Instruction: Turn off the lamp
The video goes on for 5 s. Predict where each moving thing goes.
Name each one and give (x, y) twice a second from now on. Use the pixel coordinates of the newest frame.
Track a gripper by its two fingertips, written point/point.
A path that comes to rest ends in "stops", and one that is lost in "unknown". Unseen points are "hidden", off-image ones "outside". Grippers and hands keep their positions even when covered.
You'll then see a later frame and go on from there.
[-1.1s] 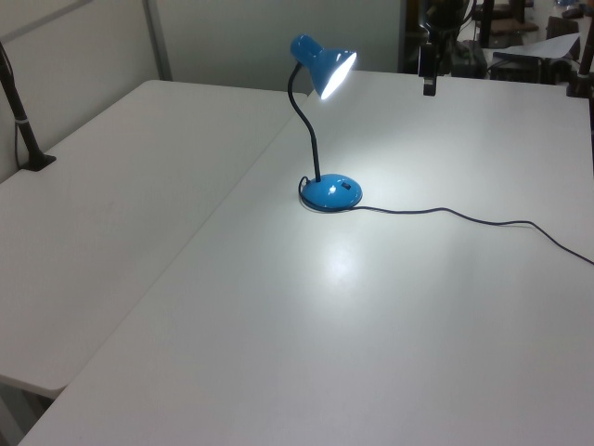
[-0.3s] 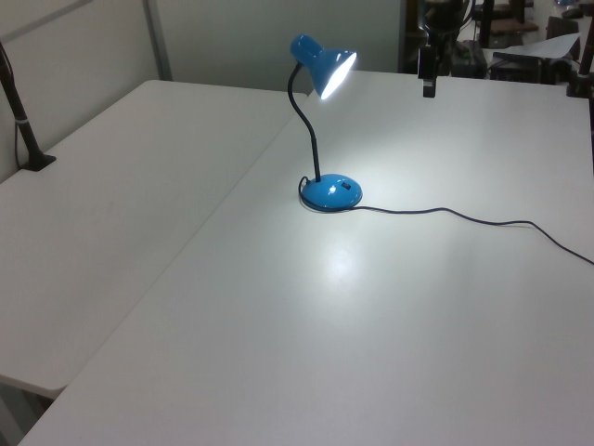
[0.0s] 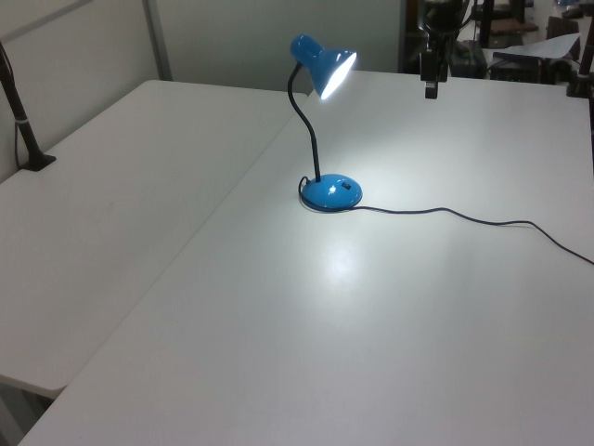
gripper: (441, 80)/(431, 97) (435, 93)/(434, 94) (414, 115)/(414, 115) (382, 152)/(382, 152) (365, 169)/(365, 170) (355, 180)/(355, 180) (353, 185)/(353, 185) (354, 187)/(354, 187) (361, 189)/(360, 189) (400, 150)/(400, 151) (431, 103)/(428, 110)

